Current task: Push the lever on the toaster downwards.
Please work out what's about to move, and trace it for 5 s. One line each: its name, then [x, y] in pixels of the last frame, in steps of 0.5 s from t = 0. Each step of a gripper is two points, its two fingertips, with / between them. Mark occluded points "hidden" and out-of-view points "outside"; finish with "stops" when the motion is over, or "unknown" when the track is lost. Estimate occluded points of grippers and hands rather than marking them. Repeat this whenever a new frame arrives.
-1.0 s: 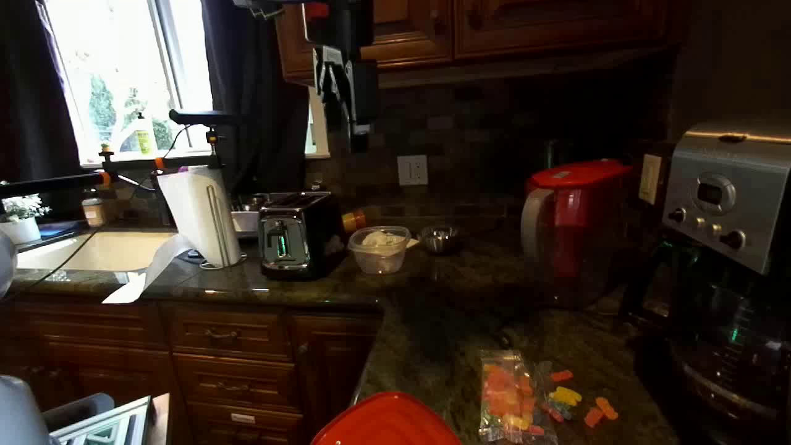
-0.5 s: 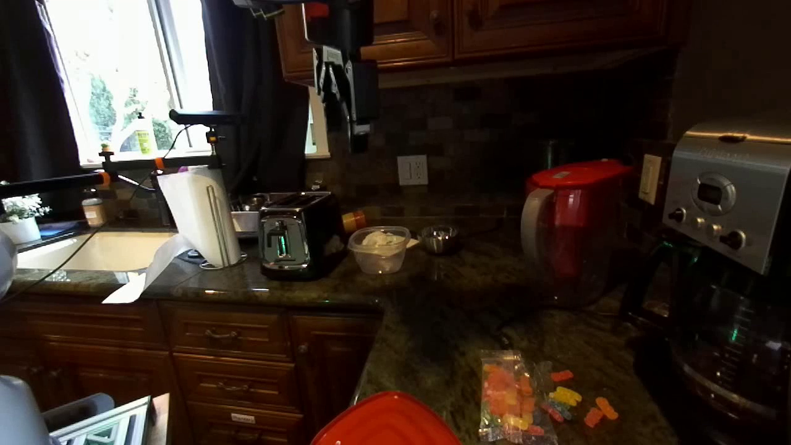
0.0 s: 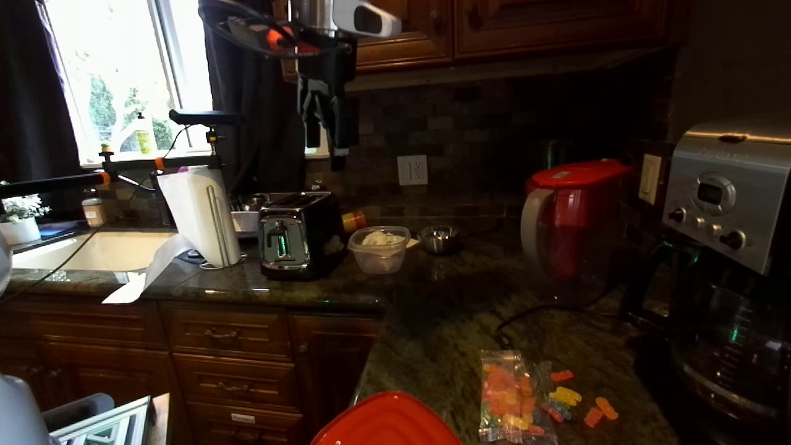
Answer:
gripper: [339, 170]/[316, 149] [300, 190]/[273, 171] [312, 219]/[277, 195] [286, 269]/[250, 243] [273, 280]/[245, 245] [249, 282]/[225, 244] [274, 257]/[260, 218] [284, 269]/[275, 231] [271, 269]/[265, 232] [267, 270]/[262, 233] [275, 259]/[269, 223]

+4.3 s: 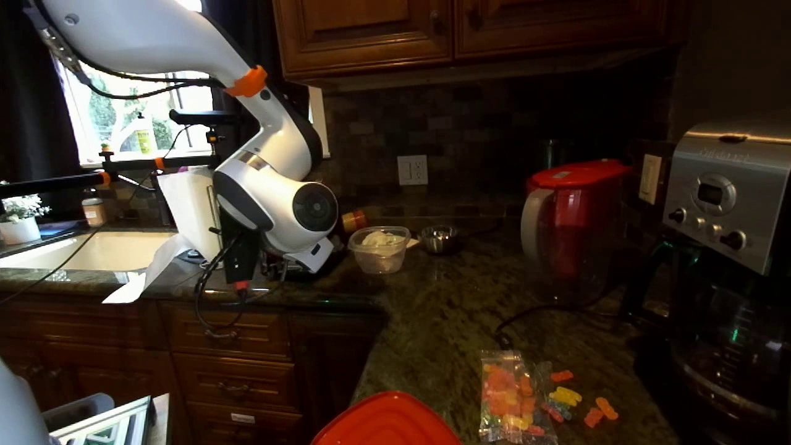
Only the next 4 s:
gripper: [268, 268]/[263, 231] [270, 266]/[264, 229] [279, 258]/[274, 222] [284, 271]/[282, 236] [284, 272]/[282, 237] [291, 284]/[288, 250] [293, 285]/[290, 251] [300, 281]/[296, 246] [307, 275]/[303, 239]

